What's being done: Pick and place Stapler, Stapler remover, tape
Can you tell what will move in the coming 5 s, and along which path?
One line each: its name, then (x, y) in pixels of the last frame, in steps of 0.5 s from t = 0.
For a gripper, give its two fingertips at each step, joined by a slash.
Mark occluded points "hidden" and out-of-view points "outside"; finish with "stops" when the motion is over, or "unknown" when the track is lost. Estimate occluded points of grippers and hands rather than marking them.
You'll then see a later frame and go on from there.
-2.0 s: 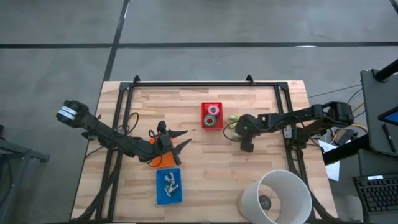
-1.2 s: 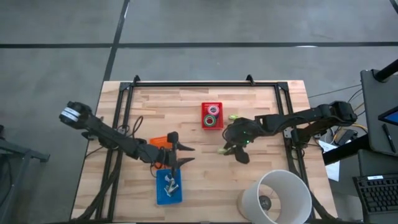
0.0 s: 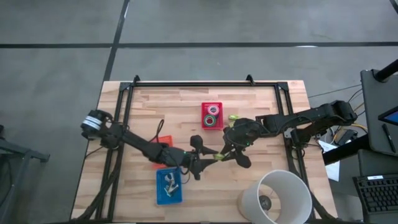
small green stapler: (220, 157) (217, 156) (215, 156) (209, 154) (189, 144) (171, 144) (162, 145) (162, 146) (164, 147) stops
robot's left gripper: (219, 152)/(218, 160) (220, 154)/(219, 160) (219, 156)/(219, 158) (212, 152)/(212, 155) (189, 142)/(189, 145) (170, 142)/(170, 144) (164, 144)/(164, 146) (164, 144)/(164, 147) (164, 143)/(165, 147) (168, 138)/(169, 143) (171, 139)/(171, 145)
robot's right gripper: (222, 160)/(221, 156) (221, 160)/(220, 157) (221, 161)/(219, 156) (221, 163)/(217, 153) (219, 160)/(216, 149) (218, 157)/(215, 147) (217, 155)/(215, 145) (217, 151)/(216, 141) (219, 147)/(219, 138) (220, 139)/(222, 130) (228, 131)/(232, 124)

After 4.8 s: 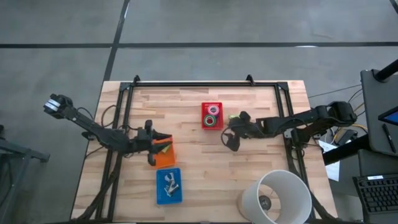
small green stapler: hidden (234, 125) (234, 125) hidden hidden hidden hidden (211, 142) stops
robot's left gripper: (171, 135)/(172, 141) (174, 140)/(174, 146) (177, 142)/(177, 148) (177, 142)/(177, 148) (177, 142)/(177, 149) (178, 140)/(179, 146) (188, 140)/(189, 145) (202, 141)/(203, 145) (206, 139)/(208, 143) stops
robot's right gripper: (224, 134)/(228, 126) (229, 126)/(236, 121) (228, 129)/(238, 122) (228, 127)/(236, 122) (228, 132)/(234, 127) (221, 141)/(224, 133) (211, 149)/(212, 139) (208, 147)/(208, 137) stops

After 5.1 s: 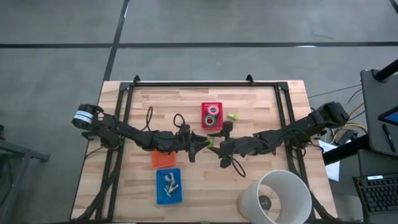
small green stapler: (210, 142) (210, 142) (210, 142) (207, 142) (184, 142) (167, 148) (163, 155) (163, 159) stops
robot's left gripper: (210, 139)/(211, 143) (211, 139)/(211, 141) (211, 140)/(211, 141) (210, 140)/(210, 142) (188, 141)/(188, 142) (165, 152)/(166, 153) (166, 158)/(166, 160) (166, 156)/(168, 161) (173, 144)/(175, 152) (187, 141)/(186, 150) (195, 143)/(194, 153)
robot's right gripper: (207, 147)/(208, 136) (207, 146)/(208, 136) (207, 148)/(207, 136) (208, 150)/(208, 136) (215, 150)/(215, 137) (215, 150)/(216, 137) (215, 149)/(216, 137) (218, 143)/(220, 132) (222, 136)/(225, 125) (230, 129)/(235, 119) (231, 121)/(235, 112)

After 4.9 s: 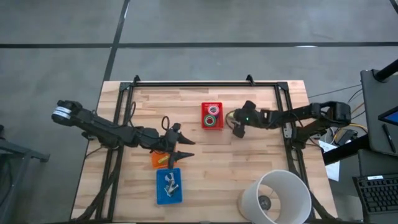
small green stapler: (233, 116) (233, 118) (232, 118) (235, 119) (231, 128) (226, 147) (211, 156) (207, 157) (203, 159) (199, 160) (188, 156)
robot's left gripper: (195, 143)/(194, 153) (195, 143)/(194, 154) (195, 144)/(194, 154) (195, 144)/(194, 154) (198, 146)/(196, 157) (206, 149)/(204, 160) (211, 153)/(209, 165) (209, 154)/(207, 165) (209, 154)/(207, 164) (208, 157)/(207, 161) (208, 157)/(208, 160)
robot's right gripper: (231, 122)/(236, 113) (232, 121)/(235, 113) (229, 122)/(232, 116) (233, 121)/(234, 118) (229, 131)/(229, 128) (226, 150)/(224, 147) (212, 160)/(211, 157) (203, 164)/(201, 161) (201, 164)/(199, 161) (201, 164)/(199, 161) (204, 166)/(201, 161)

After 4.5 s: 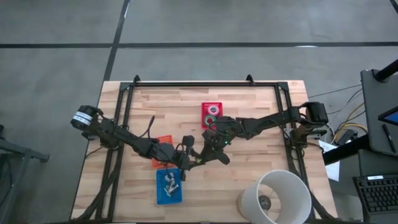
small green stapler: (199, 160) (188, 156) (177, 153) (165, 149) (162, 152) stops
robot's left gripper: (208, 157)/(207, 161) (208, 157)/(208, 160) (201, 150)/(201, 153) (169, 144)/(169, 146) (163, 152)/(164, 154) (169, 145)/(171, 150) (192, 139)/(193, 143) (189, 133)/(189, 133) (168, 128)/(168, 128) (163, 126)/(163, 126) (157, 126)/(157, 126)
robot's right gripper: (201, 164)/(199, 161) (204, 166)/(201, 161) (213, 162)/(208, 154) (212, 157)/(208, 148) (210, 154)/(208, 146) (210, 154)/(207, 145) (206, 145)/(205, 142) (208, 138)/(208, 138) (226, 130)/(226, 130) (243, 131)/(243, 131) (250, 131)/(250, 131)

